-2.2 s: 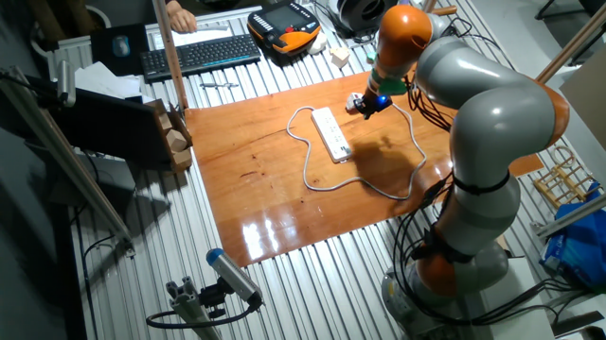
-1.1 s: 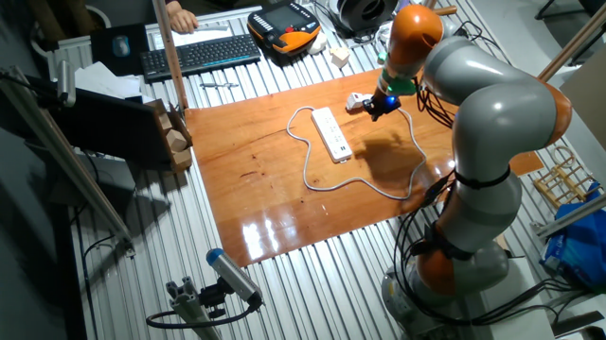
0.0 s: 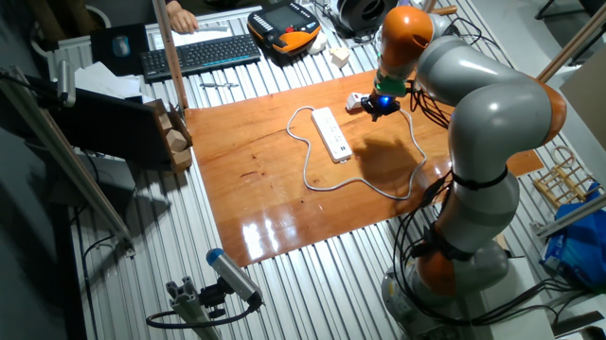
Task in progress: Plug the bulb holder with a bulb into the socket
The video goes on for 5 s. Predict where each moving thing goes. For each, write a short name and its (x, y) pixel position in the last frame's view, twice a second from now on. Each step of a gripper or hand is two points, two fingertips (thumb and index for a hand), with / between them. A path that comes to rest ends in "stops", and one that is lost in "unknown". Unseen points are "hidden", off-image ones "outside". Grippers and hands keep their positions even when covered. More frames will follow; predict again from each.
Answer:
human hand: (197, 22)/(196, 29) (197, 22)/(196, 29) (197, 22)/(196, 29) (197, 22)/(196, 29) (197, 22)/(196, 29) (197, 22)/(196, 29) (197, 22)/(196, 29) (197, 22)/(196, 29) (200, 19)/(197, 27) (210, 6)/(199, 16) outside
gripper: (373, 120)/(373, 120) (372, 120)/(372, 120) (371, 116)/(371, 116) (370, 112)/(370, 112) (367, 110)/(367, 110) stops

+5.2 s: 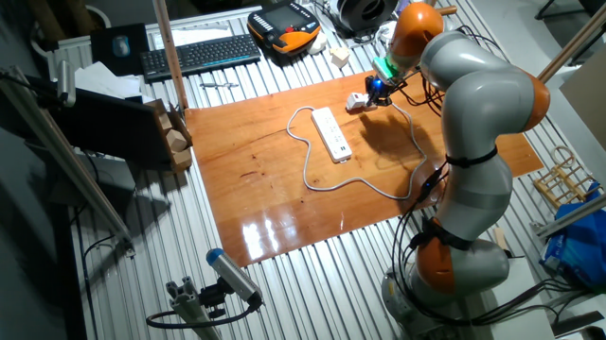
gripper: (367, 106)/(367, 106) (365, 102)/(365, 102) (364, 99)/(364, 99) (361, 101)/(361, 101) (361, 101)/(361, 101) (361, 101)/(361, 101) (361, 101)/(361, 101) (360, 99)/(362, 102) (359, 93)/(365, 104) (357, 88)/(366, 106) (355, 87)/(364, 105)

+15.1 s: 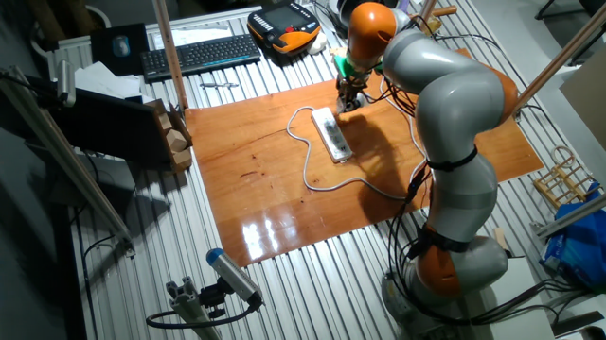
gripper: (340, 102)/(344, 111) (334, 104)/(338, 113) (331, 105)/(336, 114) (329, 105)/(333, 115) stops

